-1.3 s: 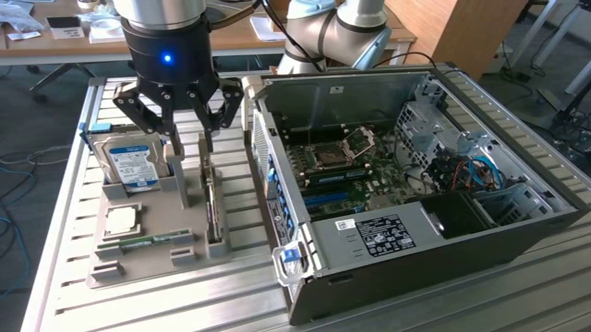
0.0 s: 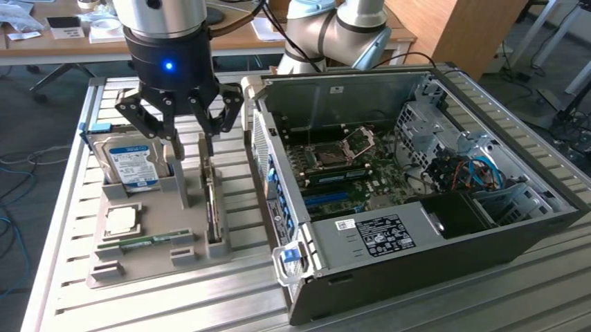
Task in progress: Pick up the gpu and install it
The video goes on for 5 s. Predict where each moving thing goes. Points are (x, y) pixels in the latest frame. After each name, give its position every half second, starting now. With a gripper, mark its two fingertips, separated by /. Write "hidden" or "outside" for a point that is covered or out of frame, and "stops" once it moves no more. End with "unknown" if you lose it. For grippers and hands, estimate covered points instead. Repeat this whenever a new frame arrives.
black two-finger gripper: (178, 159)/(211, 156) (178, 159)/(211, 156) (179, 160)/(211, 157) (179, 160)/(211, 157) (179, 161)/(212, 159) (180, 163)/(212, 161) (181, 166)/(212, 163) (182, 167)/(213, 165) (183, 169)/(214, 166) stops

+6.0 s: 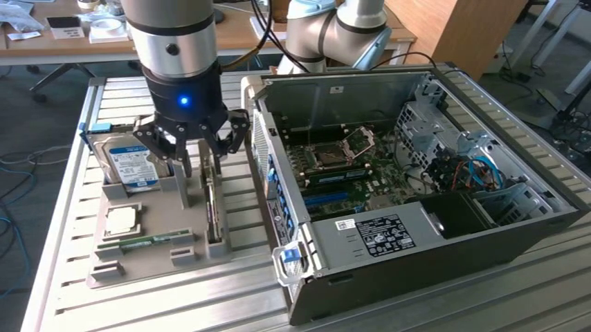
black two-finger gripper: (188, 177)/(219, 174) (190, 182)/(219, 179) (190, 185)/(220, 182) (190, 185)/(220, 183) (190, 186)/(220, 183) (190, 187)/(220, 184) (191, 188)/(220, 186) (191, 190)/(220, 187) stops

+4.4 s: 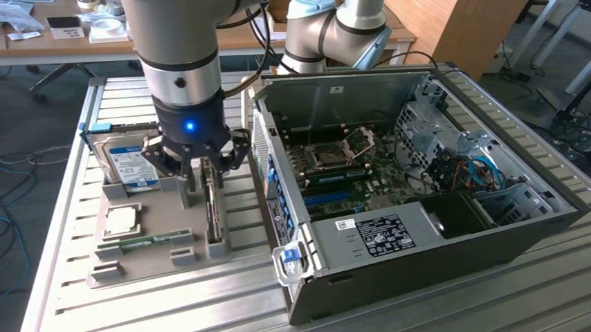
black two-finger gripper: (192, 191)/(221, 188) (193, 193)/(222, 189) (194, 194)/(223, 191) (195, 196)/(224, 193) (196, 198)/(224, 195) (196, 199)/(224, 196) stops

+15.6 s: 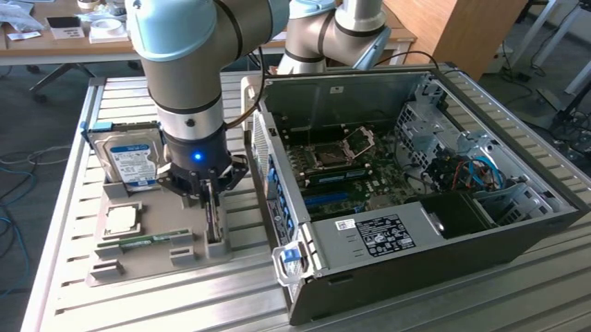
graphics card: (211, 198) (211, 198) (211, 197) (211, 196) (210, 193) (209, 190) (209, 188) (209, 187) (208, 184) stops
black two-finger gripper: (205, 208)/(217, 207) (205, 208)/(217, 207) (205, 207)/(217, 206) (204, 206)/(217, 204) (204, 202)/(216, 200) (203, 199)/(216, 198) (202, 198)/(215, 196) (202, 196)/(215, 194) (201, 193)/(214, 191) stops

